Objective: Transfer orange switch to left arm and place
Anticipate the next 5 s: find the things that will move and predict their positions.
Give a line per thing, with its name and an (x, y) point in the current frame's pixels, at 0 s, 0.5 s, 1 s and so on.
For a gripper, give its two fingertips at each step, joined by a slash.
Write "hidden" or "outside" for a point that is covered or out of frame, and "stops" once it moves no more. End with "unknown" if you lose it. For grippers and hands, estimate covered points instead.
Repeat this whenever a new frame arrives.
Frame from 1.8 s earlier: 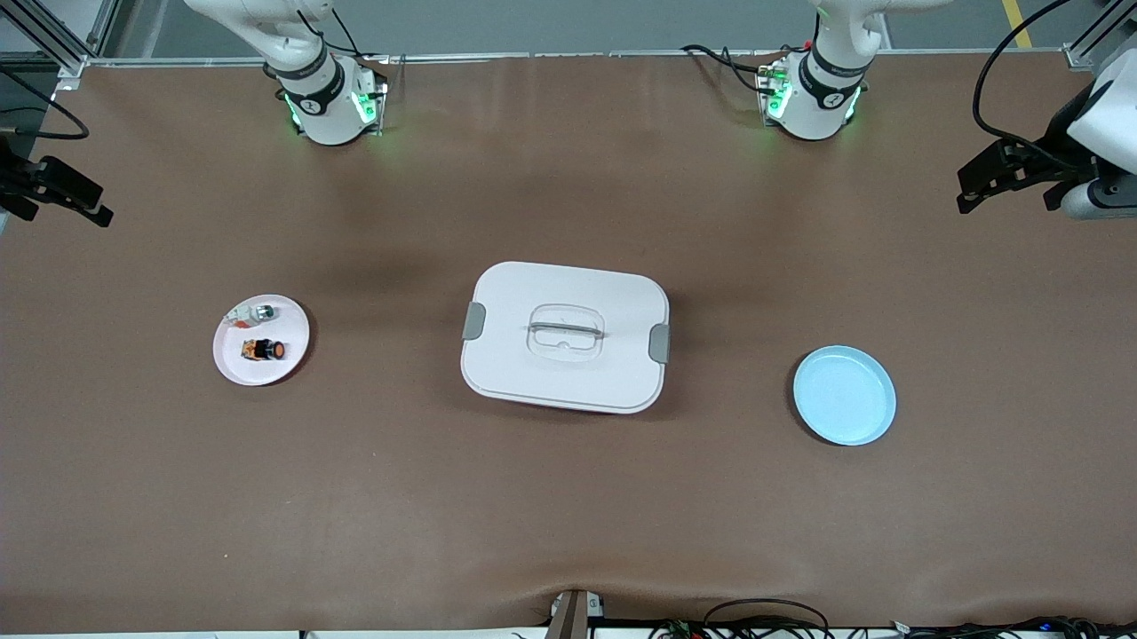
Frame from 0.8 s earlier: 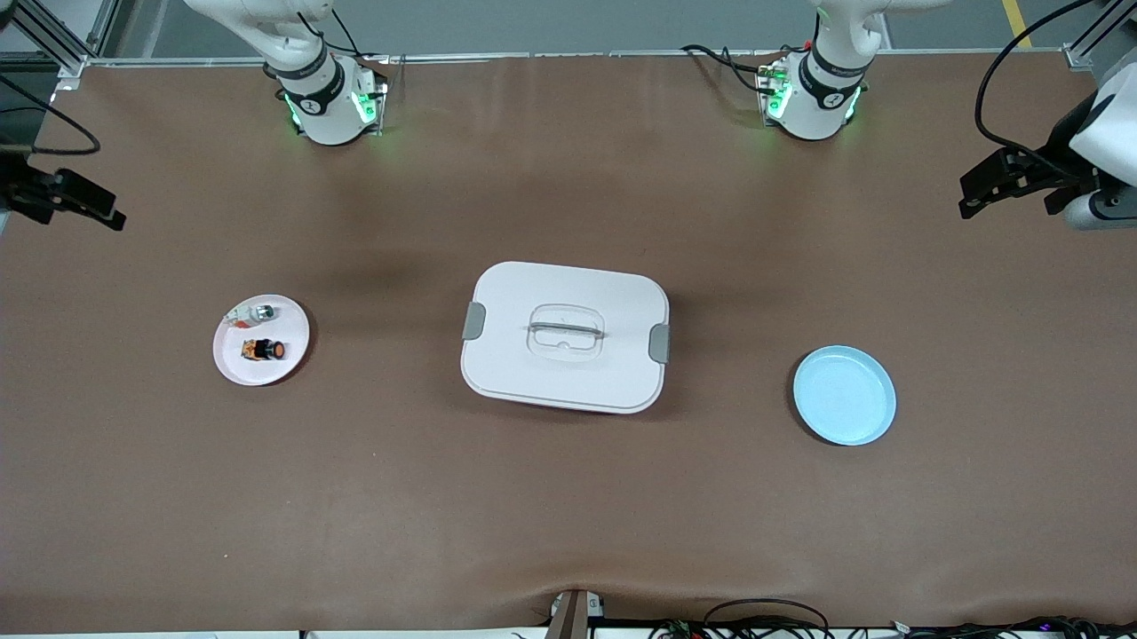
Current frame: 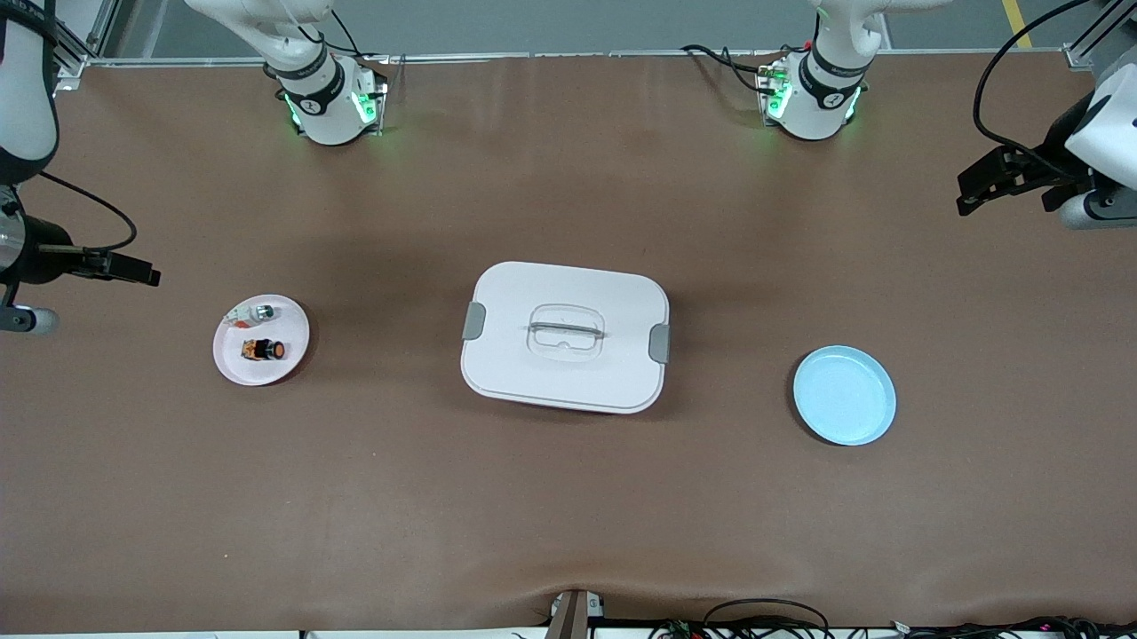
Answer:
orange and black switch: (263, 350) (263, 350) (263, 350) (263, 350) (263, 350) (263, 350) (263, 350) (263, 350) (263, 349) (271, 344) (289, 333)
robot's right gripper: (96, 272)/(156, 279) (132, 303)/(187, 308) (168, 327)/(218, 330) (195, 342)/(242, 344) (215, 349)/(260, 350) (234, 350)/(277, 349) (237, 349)/(280, 348) (240, 347)/(282, 346) (248, 348)/(279, 347) (249, 340)/(280, 343) (283, 318)/(311, 331)

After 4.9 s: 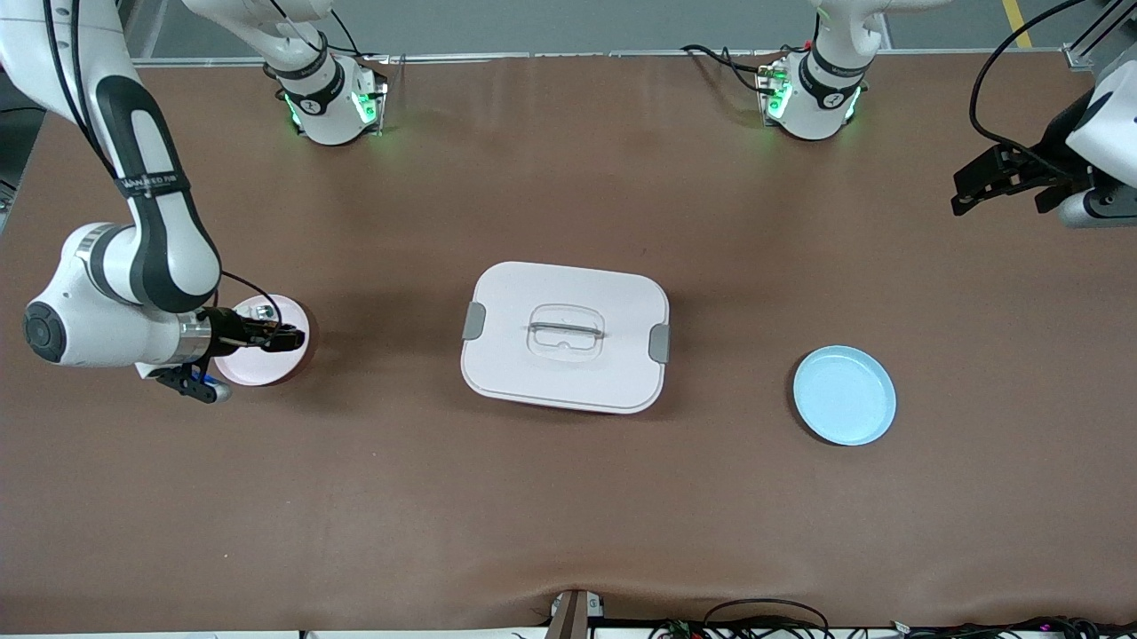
orange and black switch: (282, 337) (311, 320) (362, 306) (417, 293) (471, 290) (525, 287) (559, 290) (570, 295) (576, 300) (578, 303) (597, 319)
robot's left gripper: (957, 209)/(1033, 207) (953, 209)/(1029, 207) (926, 205)/(1001, 208) (817, 211)/(884, 227) (672, 208)/(732, 237) (596, 243)/(647, 272) (565, 261)/(606, 282) (561, 282)/(597, 298) (562, 293)/(588, 303) (563, 296)/(580, 302) (581, 308)/(599, 316)
robot's right gripper: (272, 325)/(301, 336) (306, 303)/(328, 323) (351, 295)/(368, 328) (419, 274)/(434, 315) (487, 266)/(498, 313) (539, 263)/(549, 309) (563, 264)/(570, 312) (582, 271)/(585, 319) (586, 273)/(588, 321) (587, 275)/(588, 323) (583, 269)/(585, 332)

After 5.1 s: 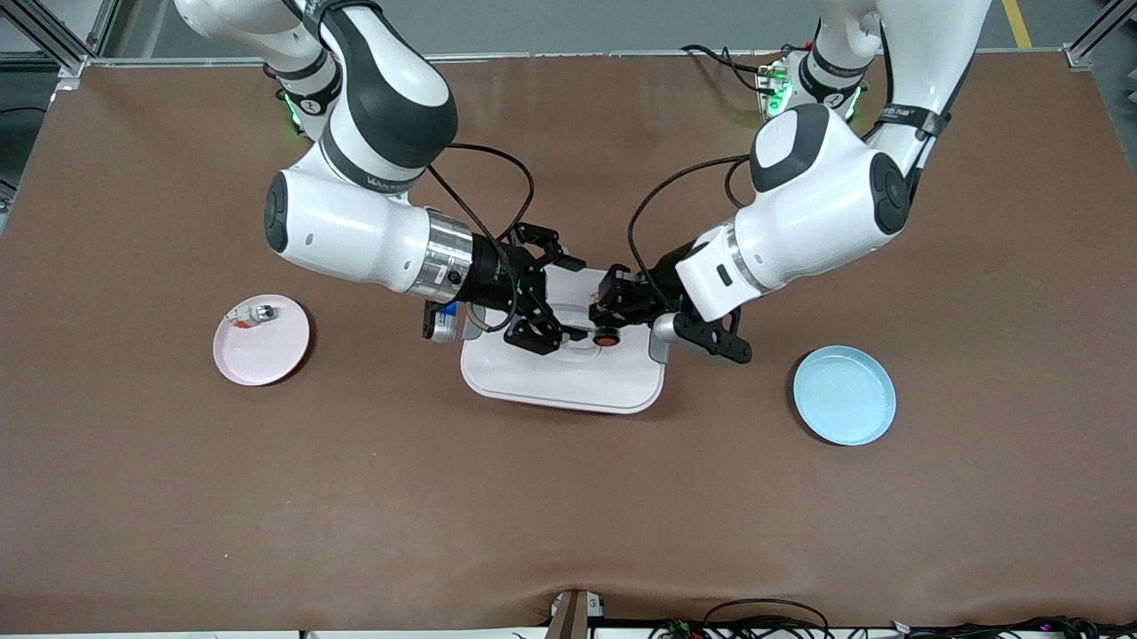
orange and black switch: (606, 325) (685, 339) (765, 354) (801, 370) (833, 385) (847, 393) stops
robot's left gripper: (589, 313)/(608, 321) (673, 326)/(693, 335) (769, 342)/(785, 356) (809, 358)/(820, 374) (833, 377)/(839, 394) (847, 387)/(851, 404) (850, 388)/(852, 405) (848, 384)/(853, 422) (888, 374)/(912, 426) (928, 376)/(979, 425) (937, 366)/(1004, 394)
robot's right gripper: (583, 269)/(584, 333) (556, 281)/(561, 343) (449, 301)/(478, 347) (305, 324)/(355, 342) (199, 321)/(258, 325) (118, 292)/(181, 297) (110, 288)/(175, 293) (110, 288)/(175, 293) (108, 288)/(174, 293) (96, 289)/(163, 295) (87, 280)/(155, 286)

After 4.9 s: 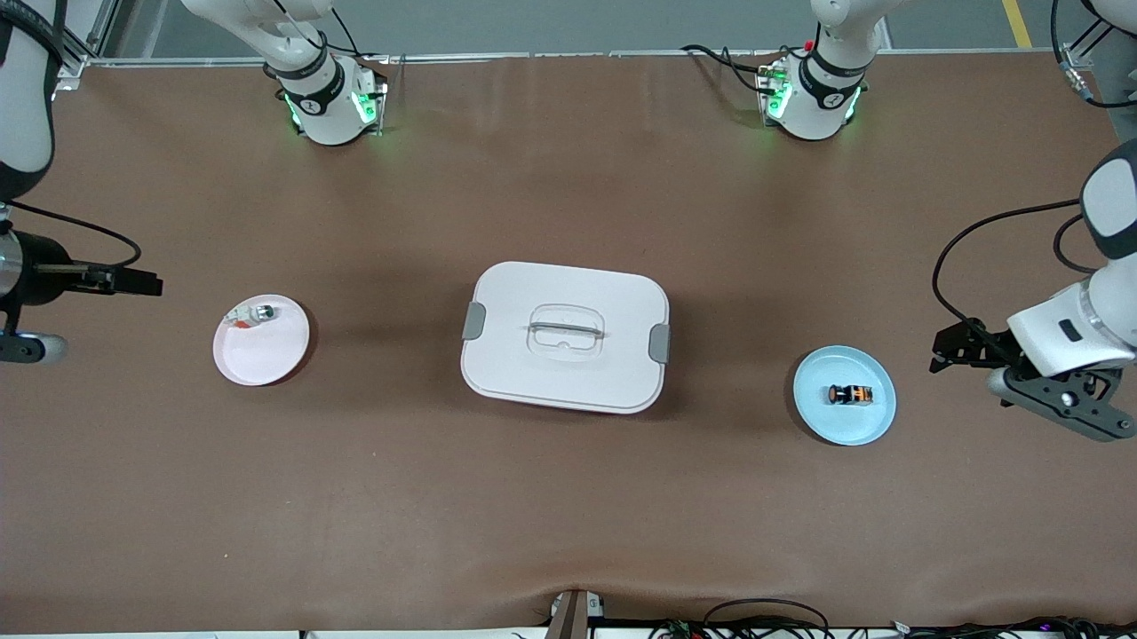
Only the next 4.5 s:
robot's left gripper: (935, 369)/(1001, 399) (943, 333)/(1015, 340) (960, 287)/(1039, 285) (954, 232)/(1036, 230) (931, 204)/(1007, 201) (936, 205)/(1011, 199) (940, 217)/(1014, 211) (951, 216)/(1025, 208) (955, 213)/(1030, 206) (958, 213)/(1034, 205)
robot's right gripper: (90, 282)/(158, 287) (58, 295)/(125, 302) (53, 298)/(121, 307) (83, 289)/(150, 297) (89, 272)/(155, 279) (83, 274)/(150, 283) (72, 273)/(139, 282) (60, 249)/(129, 260) (49, 236)/(120, 246) (49, 234)/(116, 247)

